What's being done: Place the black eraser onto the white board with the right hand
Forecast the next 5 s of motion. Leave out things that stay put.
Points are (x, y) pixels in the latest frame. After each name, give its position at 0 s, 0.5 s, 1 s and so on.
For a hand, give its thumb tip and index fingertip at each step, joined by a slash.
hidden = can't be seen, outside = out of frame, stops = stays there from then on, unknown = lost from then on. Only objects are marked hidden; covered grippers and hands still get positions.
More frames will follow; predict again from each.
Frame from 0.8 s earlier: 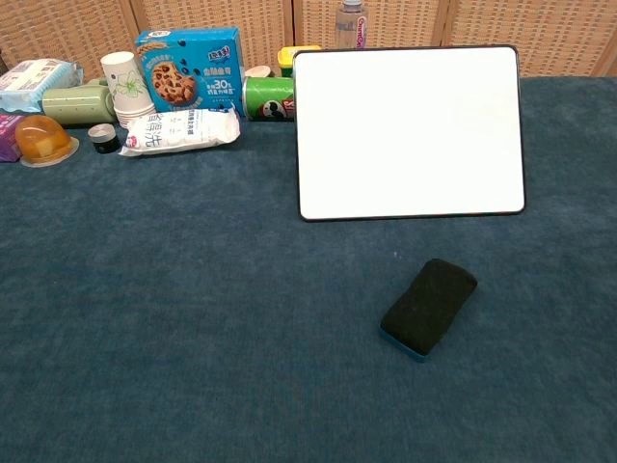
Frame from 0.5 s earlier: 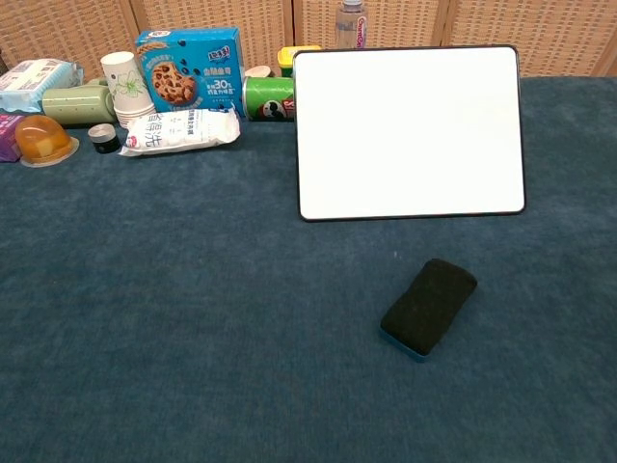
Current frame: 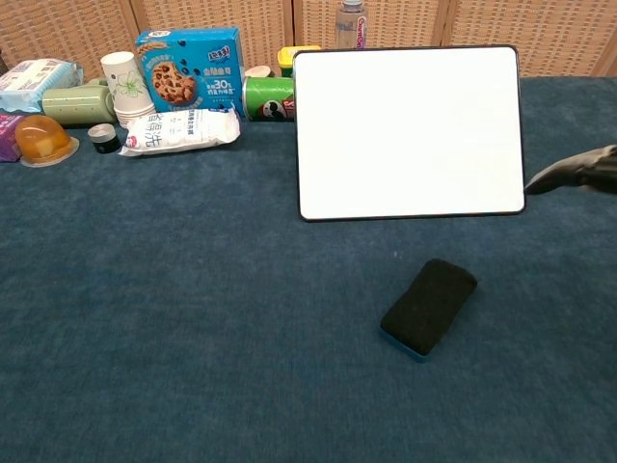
black eraser: (428, 309) (428, 309) (428, 309) (431, 305) (429, 230) (447, 122) (426, 112) (407, 105) (400, 112) (399, 119) (399, 119)
right robot hand: (615, 294)/(526, 191) (505, 347)/(409, 258) (471, 346)/(386, 280) (451, 337)/(403, 293) (434, 264)/(404, 217) (443, 150)/(430, 106) (417, 138)/(407, 95) (395, 130)/(385, 82) (393, 136)/(368, 58) (424, 126)/(392, 21) (525, 123)/(484, 8)

